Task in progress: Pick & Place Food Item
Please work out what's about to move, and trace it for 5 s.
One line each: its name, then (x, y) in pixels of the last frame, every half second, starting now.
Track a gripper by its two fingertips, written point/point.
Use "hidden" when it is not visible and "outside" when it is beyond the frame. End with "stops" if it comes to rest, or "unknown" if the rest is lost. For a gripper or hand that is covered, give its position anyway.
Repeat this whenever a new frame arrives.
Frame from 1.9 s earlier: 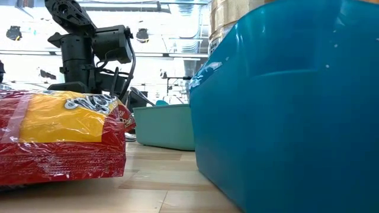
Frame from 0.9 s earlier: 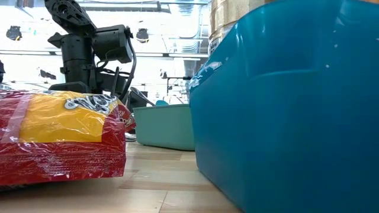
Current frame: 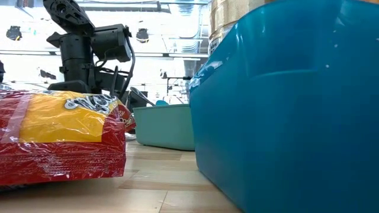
metal spoon: hidden hidden (109, 102) (122, 84) (136, 66) (147, 49) (146, 51) (151, 53) (173, 58) (188, 63) (191, 66)
robot's left gripper: (92, 140)/(91, 140) (93, 119)/(93, 119) (103, 103)/(103, 103) (117, 88)/(117, 88) (141, 66)/(141, 66) (153, 46)/(153, 46) (150, 49)/(150, 49) (153, 47)/(153, 47) (176, 54)/(176, 53) (194, 59)/(194, 59) (193, 61)/(193, 61)
robot's right gripper: (257, 72)/(257, 72) (257, 72)/(257, 72) (257, 72)/(257, 72) (257, 72)/(257, 72) (257, 72)/(257, 72) (257, 72)/(257, 72) (257, 72)/(257, 72) (248, 60)/(248, 60) (231, 56)/(231, 56) (217, 48)/(217, 48) (207, 46)/(207, 46)

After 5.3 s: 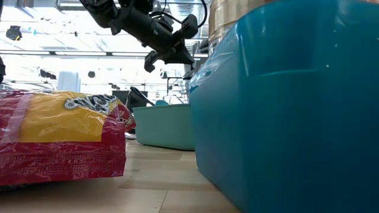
metal spoon: (191, 66) (191, 66) (193, 65) (194, 63) (195, 63) (195, 62) (197, 61) (199, 60) (202, 60) (204, 56) (204, 51)
robot's left gripper: (193, 62)/(193, 61) (193, 62)/(193, 61) (193, 61)/(193, 61) (196, 57)/(196, 57) (196, 57)/(196, 57) (196, 57)/(196, 57) (197, 57)/(197, 57) (198, 58)/(200, 56) (185, 50)/(190, 45) (184, 40)/(187, 34) (189, 35)/(191, 28)
robot's right gripper: (199, 52)/(200, 54) (196, 48)/(198, 54) (196, 48)/(198, 53) (196, 49)/(198, 53) (195, 48)/(198, 52) (192, 52)/(195, 56) (193, 54)/(194, 56) (193, 56)/(193, 56) (197, 58)/(197, 58) (199, 60)/(199, 60) (198, 53)/(198, 53)

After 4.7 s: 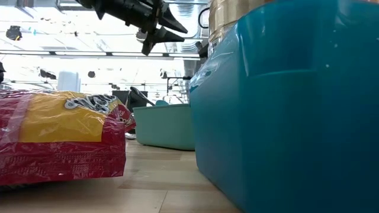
metal spoon: (204, 54) (204, 50) (203, 45) (203, 42) (204, 41) (204, 41) (205, 42) (207, 47) (207, 54) (199, 60) (181, 74)
robot's left gripper: (185, 39)/(187, 32) (193, 38)/(195, 31) (195, 36)/(196, 28) (196, 33)/(197, 25) (196, 32)/(198, 24) (197, 28)/(197, 28) (197, 29)/(197, 28) (197, 29)/(197, 29) (194, 38)/(194, 38) (183, 43)/(183, 43) (169, 47)/(169, 46)
robot's right gripper: (199, 58)/(199, 58) (197, 51)/(197, 51) (197, 48)/(197, 48) (196, 44)/(196, 44) (195, 40)/(195, 40) (196, 40)/(196, 40) (195, 37)/(195, 42) (208, 42)/(207, 50) (220, 34)/(219, 41) (220, 42)/(221, 49) (220, 42)/(221, 49)

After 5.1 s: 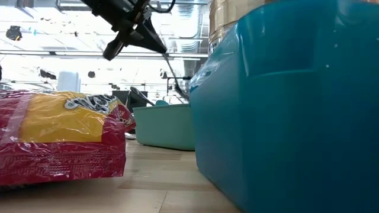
metal spoon: (176, 78) (174, 84) (168, 92) (171, 95) (175, 97) (179, 98) (175, 100) (173, 101) (171, 103) (170, 106) (166, 109)
robot's left gripper: (166, 51)/(166, 51) (161, 65)/(161, 64) (158, 69)/(158, 69) (162, 69)/(162, 69) (160, 67)/(160, 67) (165, 74)/(165, 73) (164, 75)/(165, 74) (161, 79)/(162, 78) (161, 80)/(162, 79) (157, 86)/(159, 85) (154, 90)/(160, 83)

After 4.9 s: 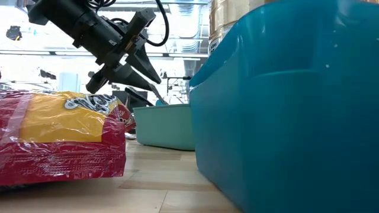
metal spoon: (168, 108) (160, 112) stops
robot's left gripper: (155, 89)/(160, 83) (151, 88)/(156, 82) (140, 76)/(145, 71) (139, 60)/(142, 56) (117, 75)/(122, 71) (112, 87)/(117, 83) (113, 108)/(118, 104) (112, 124)/(117, 120) (119, 132)/(124, 128) (120, 137)/(126, 133) (126, 137)/(131, 133)

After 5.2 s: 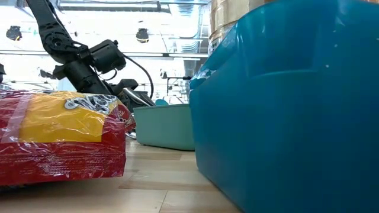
shiny silver utensil: (133, 135) (133, 135) hidden hidden hidden hidden (167, 98) (172, 79) (178, 61) (185, 52) (184, 52)
robot's left gripper: (126, 137)/(131, 133) (128, 136)/(130, 134) (131, 133)/(132, 133) (137, 129)/(137, 129) (144, 122)/(144, 122) (152, 112)/(152, 112) (157, 102)/(157, 102) (164, 86)/(164, 86) (171, 63)/(171, 62) (167, 60)/(167, 60) (165, 59)/(165, 59)
robot's right gripper: (221, 43)/(222, 50) (221, 43)/(222, 50) (221, 44)/(222, 51) (221, 44)/(222, 51) (221, 44)/(222, 51) (221, 44)/(222, 51) (221, 44)/(222, 51) (221, 44)/(222, 51) (220, 44)/(221, 51) (214, 39)/(216, 46) (214, 39)/(216, 47)

